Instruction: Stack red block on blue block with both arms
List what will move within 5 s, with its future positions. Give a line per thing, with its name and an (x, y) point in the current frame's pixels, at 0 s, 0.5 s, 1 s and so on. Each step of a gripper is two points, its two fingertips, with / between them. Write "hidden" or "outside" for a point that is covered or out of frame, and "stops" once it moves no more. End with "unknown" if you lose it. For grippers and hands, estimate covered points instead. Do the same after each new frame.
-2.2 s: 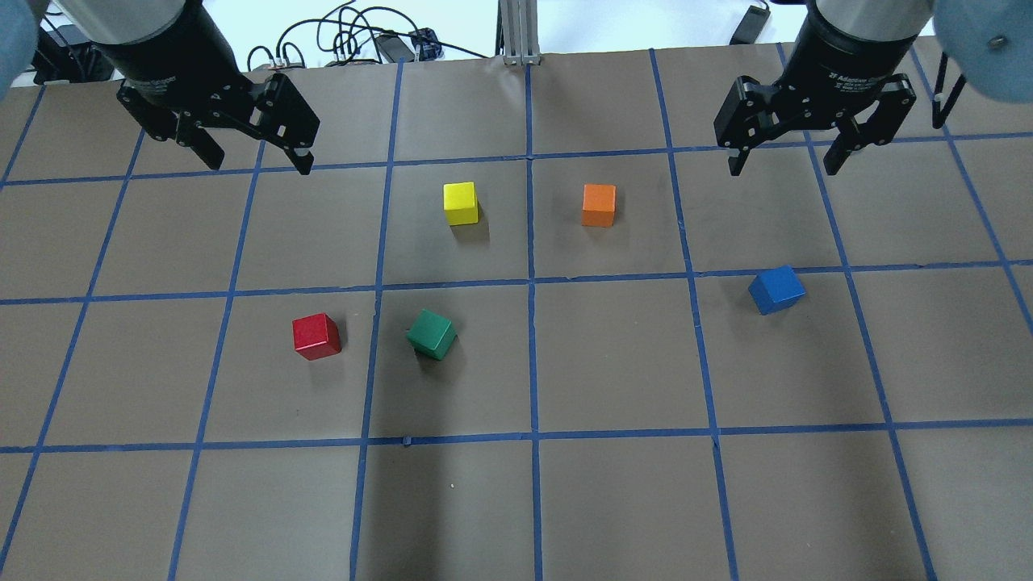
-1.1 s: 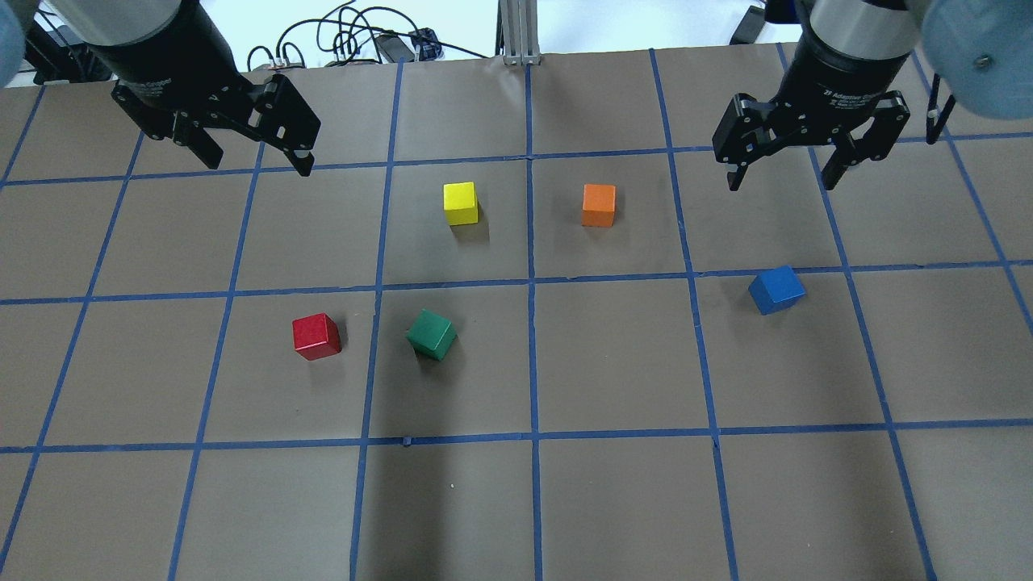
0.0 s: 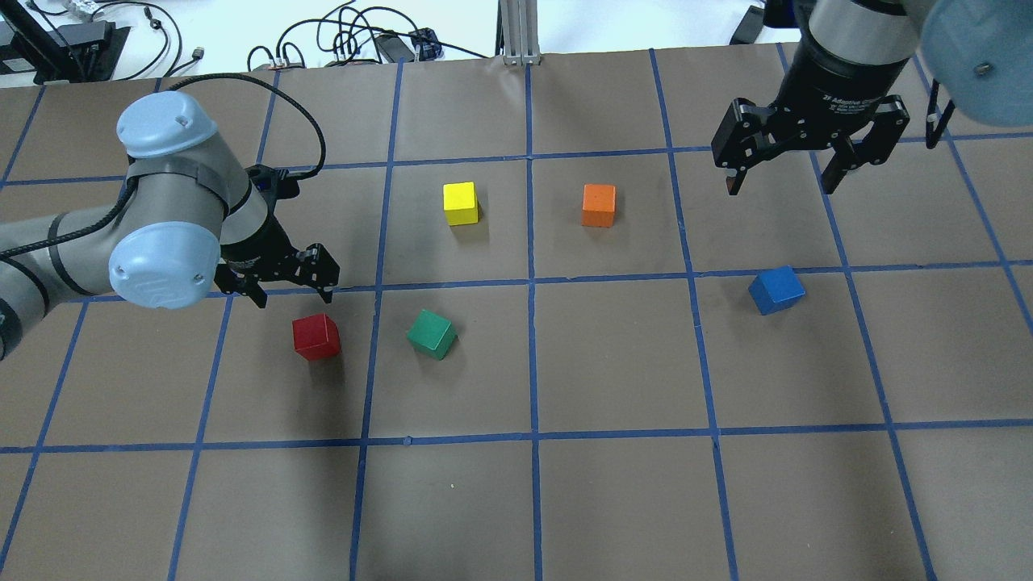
red block: (316, 336) (317, 314) (317, 293) (318, 272) (420, 238) (491, 253) (535, 292) stops
robot's left gripper: (264, 298)/(324, 293) (279, 321)/(337, 315) (299, 324)/(332, 323) (303, 267)/(336, 268) (402, 220)/(437, 224) (497, 254)/(531, 258) (518, 282)/(551, 286) (490, 251)/(544, 254) (394, 184)/(460, 187) (246, 157)/(327, 161) (203, 161)/(290, 163)

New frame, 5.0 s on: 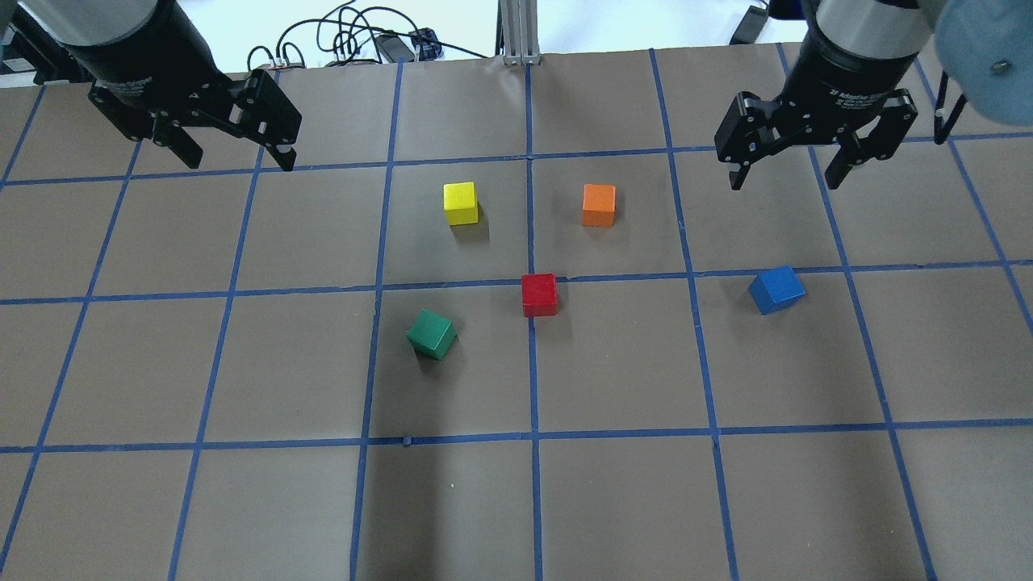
red block: (539, 294) (539, 294) (539, 294) (539, 294) (539, 294) (539, 294) (539, 294) (539, 294) (542, 295) (547, 280) (572, 244)
robot's left gripper: (202, 160)/(288, 163) (217, 165)/(302, 168) (221, 173)/(306, 175) stops
robot's right gripper: (737, 183)/(826, 182) (738, 182)/(826, 182) (727, 182)/(814, 182) (651, 189)/(730, 190) (560, 214)/(630, 219) (535, 253)/(601, 258) (531, 276)/(591, 281) (517, 289)/(575, 291) (521, 293)/(575, 294) (528, 289)/(562, 290) (550, 236)/(586, 239)

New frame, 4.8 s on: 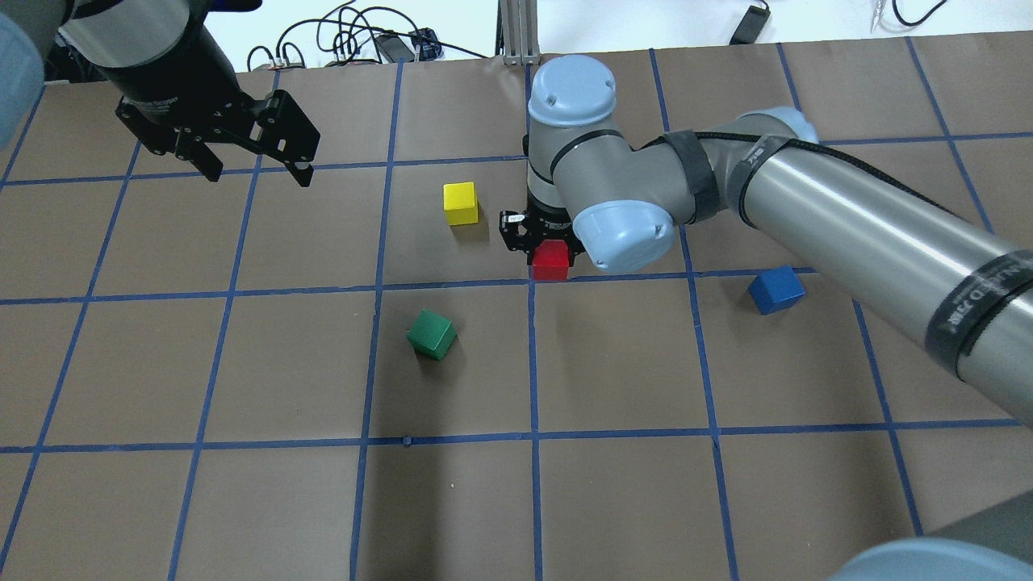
red block: (550, 260) (610, 216) (737, 203) (799, 227) (798, 237) (796, 247) (794, 257) (794, 264) (794, 272) stops
robot's right gripper: (535, 259)/(570, 260) (603, 209)/(641, 213) (719, 202)/(758, 201) (784, 224)/(821, 222) (785, 243)/(820, 238) (782, 251)/(816, 243) (780, 265)/(814, 258) (781, 274)/(815, 267) stops

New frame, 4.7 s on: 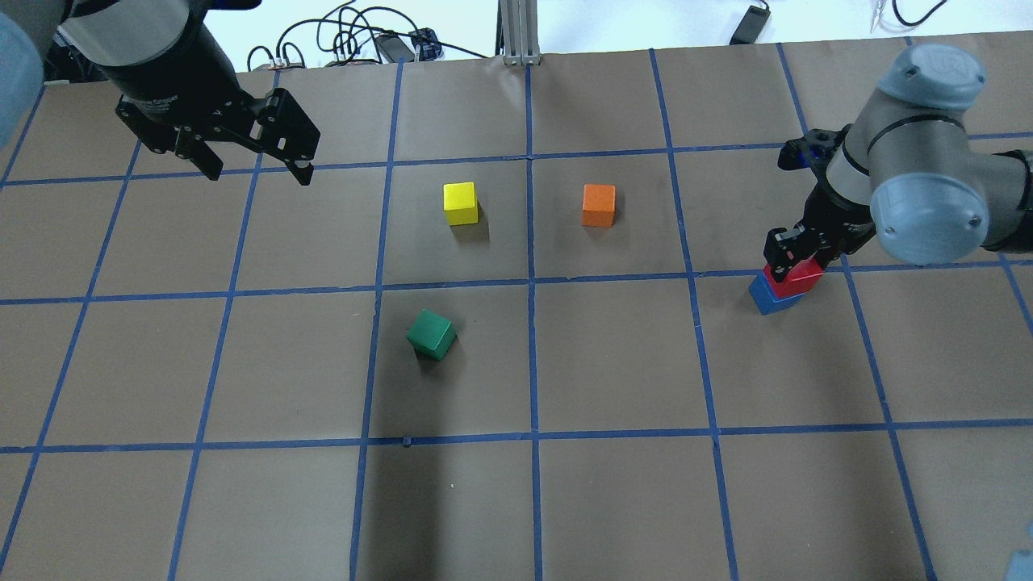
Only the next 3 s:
robot's right gripper: (779, 275)/(813, 268) (779, 275)/(814, 268) (771, 270)/(829, 259) (788, 227)/(853, 219) (763, 163)/(843, 160) (717, 162)/(802, 165) (712, 206)/(799, 212)

